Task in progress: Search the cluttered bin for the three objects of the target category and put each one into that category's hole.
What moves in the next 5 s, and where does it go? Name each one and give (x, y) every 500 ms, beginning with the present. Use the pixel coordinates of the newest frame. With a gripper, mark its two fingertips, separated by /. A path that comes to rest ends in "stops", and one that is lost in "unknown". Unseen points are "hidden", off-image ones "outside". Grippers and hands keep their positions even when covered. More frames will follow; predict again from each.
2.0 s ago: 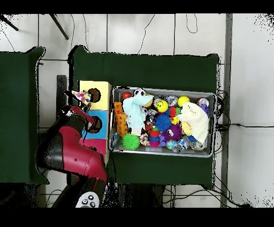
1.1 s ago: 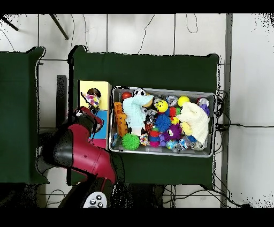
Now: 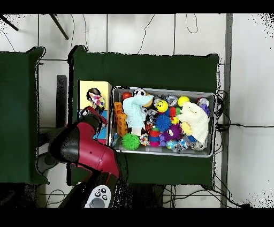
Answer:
colorful polka-dot pouch: (97, 100) (98, 100) (96, 99) (94, 99) (91, 99) (89, 99) (89, 99) (88, 99) (88, 100) (90, 102) (92, 103)
gripper: (104, 106)/(104, 106) (104, 107)/(104, 107) (103, 105)/(103, 105) (99, 105)/(99, 105) (95, 105)/(95, 105) (92, 105)/(92, 105) (92, 105)/(92, 105) (86, 104)/(93, 110) (85, 104)/(93, 109) (88, 106)/(96, 111) (92, 107)/(100, 112)

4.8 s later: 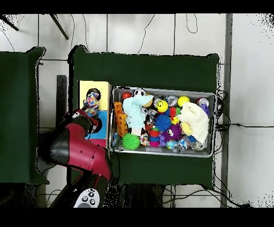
colorful polka-dot pouch: (92, 103) (91, 103) (91, 102) (91, 101) (91, 101) (92, 99) (93, 94) (94, 91) stops
gripper: (92, 107)/(99, 113) (94, 105)/(102, 111) (97, 108)/(98, 108) (96, 106)/(96, 106) (96, 106)/(96, 106) (99, 104)/(99, 104) (109, 101)/(109, 101) (109, 97)/(109, 97) (107, 96)/(107, 96) (100, 95)/(100, 95) (92, 96)/(92, 96)

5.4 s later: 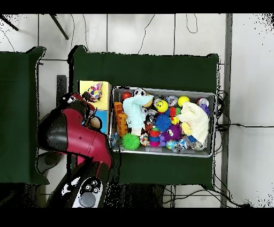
colorful polka-dot pouch: (95, 91) (95, 91) (95, 91) (95, 91) (95, 91) (94, 91) (91, 92) (88, 95) stops
gripper: (90, 94)/(90, 94) (92, 96)/(92, 96) (93, 97)/(93, 97) (94, 97)/(94, 97) (102, 96)/(102, 96) (102, 97)/(102, 97) (98, 99)/(98, 99) (95, 101)/(95, 101) (91, 102)/(91, 102) (84, 107)/(84, 107) (85, 110)/(85, 110)

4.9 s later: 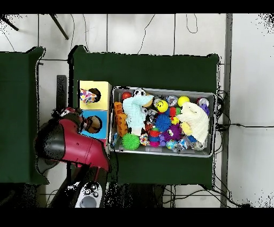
colorful polka-dot pouch: (88, 96) (88, 96) (88, 96) (88, 96) (88, 96) (88, 96) (88, 96) (88, 96) (88, 96) (89, 95) (93, 93)
gripper: (83, 110)/(83, 110) (89, 111)/(89, 111) (90, 111)/(90, 111) (86, 115)/(86, 115) (85, 113)/(85, 113) (84, 108)/(84, 108) (84, 106)/(84, 106) (83, 103)/(83, 103) (80, 100)/(80, 100) (85, 99)/(85, 99) (89, 98)/(89, 98)

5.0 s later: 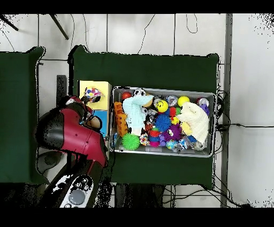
gripper: (89, 98)/(89, 98) (91, 98)/(91, 98) (90, 98)/(90, 98) (93, 96)/(93, 96) (103, 94)/(103, 94) (99, 94)/(99, 94) (94, 93)/(94, 93) (94, 93)/(94, 93) (96, 94)/(96, 94) (106, 94)/(106, 94) (108, 93)/(108, 93)

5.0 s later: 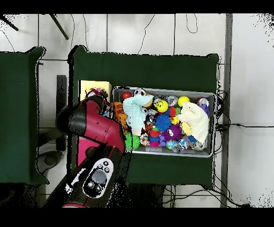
gripper: (108, 93)/(108, 93) (106, 95)/(106, 95) (103, 95)/(103, 95) (100, 93)/(100, 93) (98, 93)/(98, 93) (96, 93)/(96, 93) (92, 92)/(92, 92) (88, 92)/(88, 92) (88, 94)/(88, 94) (88, 94)/(88, 94) (89, 96)/(89, 96)

